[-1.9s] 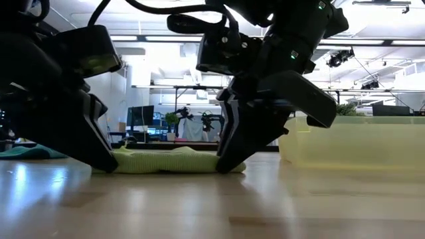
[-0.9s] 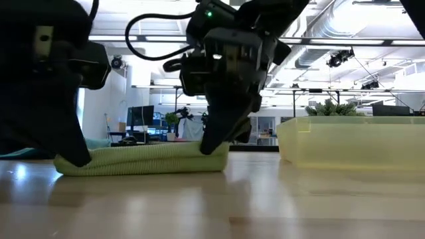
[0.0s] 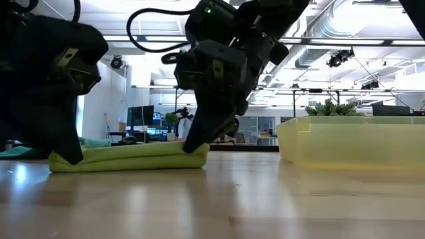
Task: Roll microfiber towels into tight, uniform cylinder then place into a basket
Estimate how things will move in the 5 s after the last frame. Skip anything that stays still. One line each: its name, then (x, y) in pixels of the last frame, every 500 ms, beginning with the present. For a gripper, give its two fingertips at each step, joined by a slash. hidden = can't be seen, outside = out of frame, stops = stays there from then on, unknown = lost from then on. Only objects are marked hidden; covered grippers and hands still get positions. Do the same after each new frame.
yellow-green microfiber towel: (129, 158) (114, 155) (114, 155) (112, 156) (110, 157) (108, 157) (107, 155) (106, 153) (111, 157) (115, 160) (106, 160)
robot's left gripper: (64, 152)/(66, 150) (49, 160)/(50, 159) (49, 161)/(51, 160) (51, 161)/(53, 160) (53, 160)/(55, 159) (51, 161)/(52, 160) (57, 123)/(58, 122) (12, 114)/(4, 107) (78, 116)/(65, 115) (79, 149)/(67, 155) (46, 165)/(45, 165)
robot's right gripper: (187, 150)/(187, 150) (195, 108)/(187, 112) (168, 136)/(163, 130) (172, 141)/(168, 135) (172, 164)/(167, 157) (175, 179)/(170, 170) (178, 183)/(178, 182) (178, 184)/(178, 184) (181, 186)/(181, 186) (186, 187)/(186, 187) (190, 183)/(190, 184)

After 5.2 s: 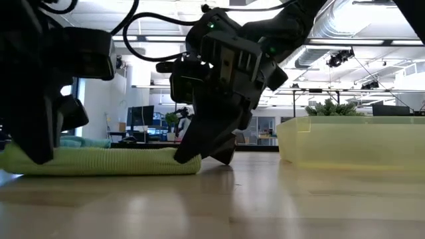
yellow-green microfiber towel: (100, 161) (98, 157) (102, 157) (106, 157) (110, 157) (110, 157) (109, 158) (106, 159) (107, 158) (109, 156) (110, 156)
robot's left gripper: (30, 148)/(28, 147) (31, 138)/(31, 138) (57, 152)/(57, 152) (59, 161)/(59, 160) (61, 161)/(61, 160) (62, 161)/(62, 160) stops
robot's right gripper: (191, 180)/(191, 180) (190, 175)/(190, 176) (186, 175)/(186, 175) (211, 123)/(205, 132) (169, 136)/(164, 128) (166, 146)/(159, 127) (162, 159)/(157, 144) (164, 163)/(159, 149) (167, 158)/(165, 144) (186, 162)/(182, 149) (172, 136)/(169, 127)

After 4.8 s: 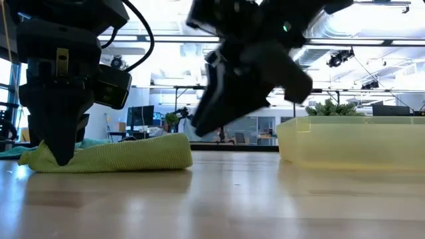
yellow-green microfiber towel: (109, 155) (111, 157) (110, 159) (110, 157) (117, 155) (125, 155) (128, 157) (137, 155) (134, 154) (134, 157) (141, 158)
robot's left gripper: (64, 160)/(64, 159) (68, 159)/(68, 158) (68, 159)/(68, 158) (67, 147)/(68, 145) (64, 137)/(60, 128) (77, 53)/(65, 40) (76, 110)/(47, 105) (111, 131)/(88, 141) (108, 88)/(81, 90) (94, 128)/(64, 136) (106, 153)/(88, 158)
robot's right gripper: (196, 130)/(193, 122) (168, 149)/(166, 138) (169, 160)/(166, 148) (179, 176)/(178, 171) (193, 187)/(193, 186) (206, 186)/(206, 186) (207, 187)/(207, 187) (206, 186)/(206, 186) (205, 186)/(205, 186) (202, 185)/(202, 185) (198, 181)/(199, 183)

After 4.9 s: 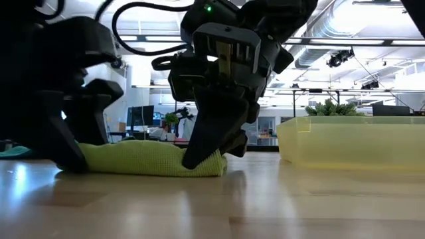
yellow-green microfiber towel: (141, 159) (139, 157) (139, 157) (137, 159) (132, 158) (138, 156) (152, 155) (158, 155) (161, 157) (165, 155) (166, 154)
robot's left gripper: (110, 147)/(90, 155) (78, 164)/(75, 164) (79, 165)/(79, 163) (86, 164)/(86, 162) (78, 155)/(77, 150) (67, 128)/(61, 120) (80, 66)/(63, 55) (116, 113)/(100, 115) (120, 152)/(105, 159) (98, 168)/(96, 168) (104, 168)/(104, 168)
robot's right gripper: (199, 184)/(200, 185) (213, 119)/(209, 125) (218, 125)/(211, 117) (212, 172)/(201, 154) (201, 171)/(199, 166) (205, 176)/(205, 176) (219, 160)/(219, 161) (217, 160)/(217, 160) (216, 159)/(216, 160) (220, 122)/(217, 128) (227, 107)/(219, 103)

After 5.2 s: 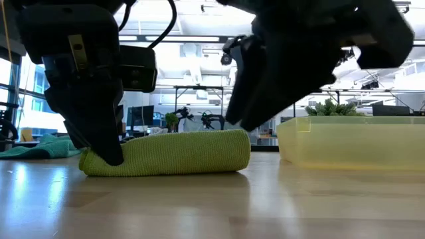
yellow-green microfiber towel: (167, 154) (163, 159) (162, 159) (158, 156) (159, 154) (163, 155) (169, 155) (175, 157) (179, 155) (179, 156) (176, 157)
robot's left gripper: (105, 168)/(105, 167) (107, 167)/(106, 166) (107, 159)/(106, 155) (89, 128)/(83, 119) (99, 71)/(80, 62) (113, 130)/(95, 133) (130, 119)/(111, 126) (138, 156)/(127, 165) (116, 172)/(114, 171) (113, 174)/(113, 170) (105, 174)/(104, 168)
robot's right gripper: (238, 126)/(226, 120) (231, 167)/(218, 154) (224, 173)/(219, 167) (234, 187)/(234, 187) (229, 173)/(229, 173) (227, 169)/(226, 169) (225, 168)/(225, 169) (225, 168)/(225, 169) (233, 110)/(226, 115) (237, 135)/(229, 128) (237, 156)/(226, 143)

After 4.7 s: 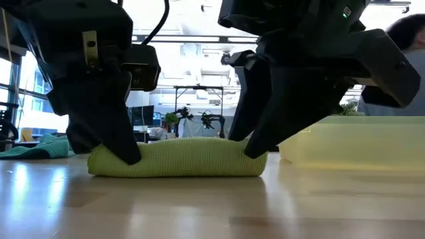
yellow-green microfiber towel: (177, 157) (175, 156) (172, 155) (170, 156) (170, 158) (169, 161) (162, 157) (156, 152) (154, 152) (160, 157) (163, 157)
robot's left gripper: (114, 174)/(114, 169) (106, 172)/(106, 166) (113, 172)/(113, 165) (115, 171)/(115, 165) (115, 171)/(115, 165) (112, 170)/(111, 163) (103, 141)/(97, 133) (89, 39)/(72, 30) (130, 83)/(114, 79) (126, 152)/(108, 159) (120, 167)/(109, 171)
robot's right gripper: (244, 152)/(231, 140) (241, 173)/(230, 161) (269, 145)/(254, 139) (276, 130)/(264, 122) (230, 150)/(223, 139) (237, 189)/(230, 175) (238, 196)/(237, 194) (234, 192)/(234, 193) (229, 184)/(229, 186) (227, 183)/(227, 185) (226, 76)/(215, 89)

